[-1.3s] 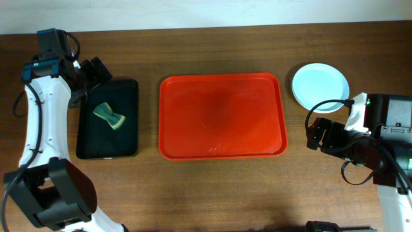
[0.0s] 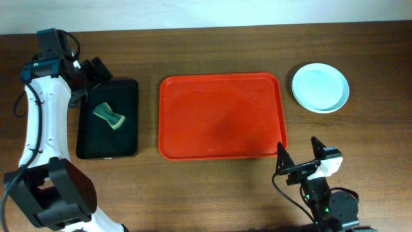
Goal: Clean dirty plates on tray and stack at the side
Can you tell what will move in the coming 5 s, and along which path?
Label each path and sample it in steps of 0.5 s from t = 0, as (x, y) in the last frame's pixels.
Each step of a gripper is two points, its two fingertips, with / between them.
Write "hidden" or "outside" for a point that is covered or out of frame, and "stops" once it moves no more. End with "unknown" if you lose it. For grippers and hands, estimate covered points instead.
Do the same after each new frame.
robot's left gripper: (82, 95)/(107, 75) (82, 95)/(107, 75) (82, 95)/(107, 75) (82, 95)/(107, 75) (77, 97)/(104, 77) (94, 115)/(130, 111) (102, 139)/(138, 138) (99, 147)/(135, 146) (96, 150)/(131, 145) stops

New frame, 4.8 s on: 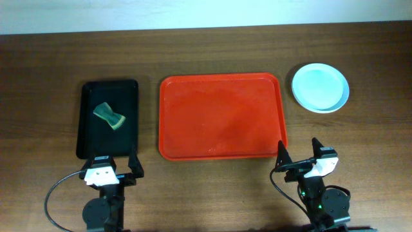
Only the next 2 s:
robot's right gripper: (281, 142)/(312, 139) (289, 140)/(321, 139) (293, 140)/(328, 138) stops

